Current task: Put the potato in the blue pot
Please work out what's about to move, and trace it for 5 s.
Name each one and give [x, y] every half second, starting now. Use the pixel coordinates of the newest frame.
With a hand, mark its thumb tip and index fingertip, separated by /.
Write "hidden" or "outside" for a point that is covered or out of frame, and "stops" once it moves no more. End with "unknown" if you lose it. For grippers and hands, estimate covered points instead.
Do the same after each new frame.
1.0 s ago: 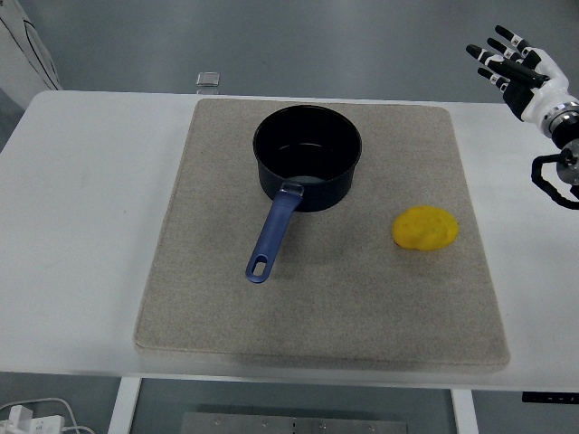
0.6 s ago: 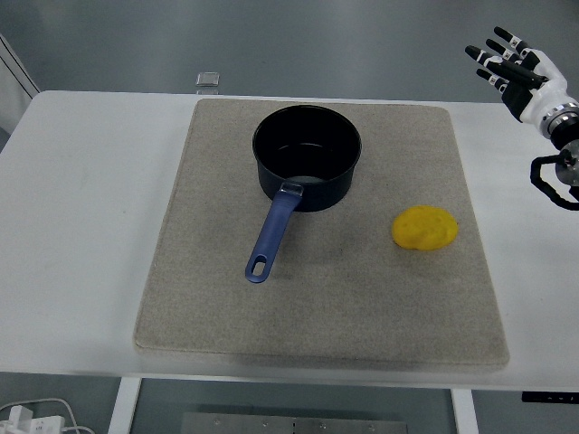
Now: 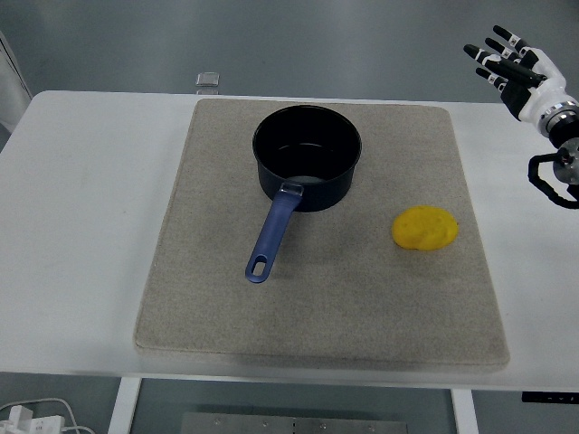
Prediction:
yellow potato: [425, 228] [425, 228] [425, 228] [425, 228] [425, 228] [425, 228] [425, 228] [424, 227] [423, 226] [424, 225] [443, 199]
robot hand: [465, 47]/[494, 28] [451, 48]/[478, 27] [450, 54]/[476, 24] [444, 90]/[459, 34] [435, 156]/[430, 85] [424, 230]/[402, 165] [421, 254]/[396, 193] [422, 253]/[398, 200] [422, 250]/[399, 204] [423, 249]/[400, 205] [440, 223]/[418, 177]

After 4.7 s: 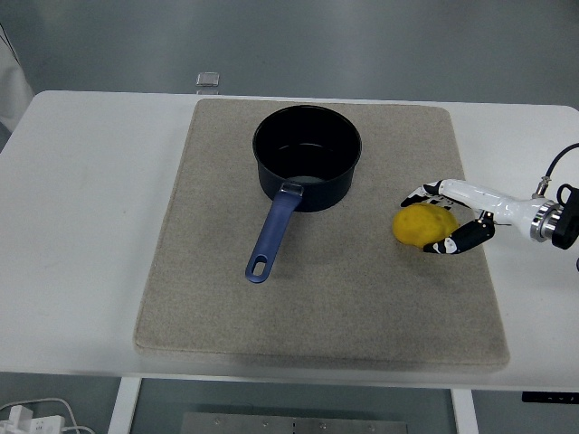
yellow potato: [426, 225] [458, 174] [479, 128] [433, 88] [344, 76] [309, 108] [300, 139] [296, 143] [302, 159] [316, 172] [316, 172]
robot hand: [424, 249]/[402, 204] [455, 198]/[433, 152] [475, 152]/[454, 105] [430, 114]/[408, 65] [343, 102]/[319, 53] [310, 132]/[287, 84] [301, 161]/[282, 111] [298, 159]/[276, 103] [298, 157]/[271, 92] [307, 130]/[286, 61] [357, 73]/[362, 9]

